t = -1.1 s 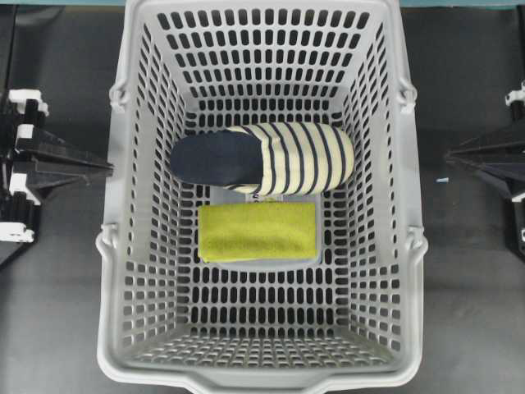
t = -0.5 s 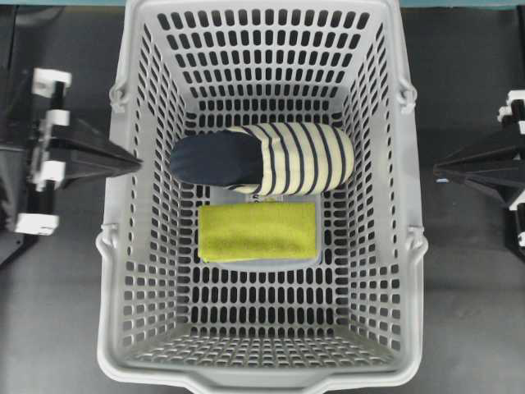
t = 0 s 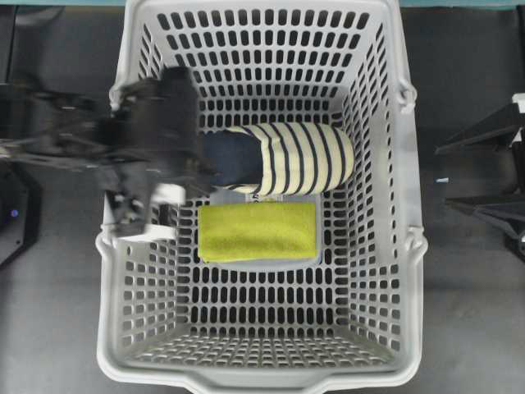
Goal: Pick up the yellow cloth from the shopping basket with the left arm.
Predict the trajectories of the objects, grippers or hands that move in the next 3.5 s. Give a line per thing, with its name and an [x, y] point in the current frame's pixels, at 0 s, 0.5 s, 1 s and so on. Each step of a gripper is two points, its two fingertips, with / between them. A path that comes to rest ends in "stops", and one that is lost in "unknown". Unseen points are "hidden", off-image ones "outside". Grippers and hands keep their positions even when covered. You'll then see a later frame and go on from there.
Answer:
yellow cloth: [257, 232] [257, 232] [256, 234] [258, 234] [265, 227] [266, 219] [267, 214] [267, 214]
robot's left gripper: [235, 168]/[234, 192] [283, 189]/[279, 247] [277, 212]/[271, 264] [278, 232]/[276, 244] [300, 214]/[298, 230] [295, 201]/[293, 218] stops

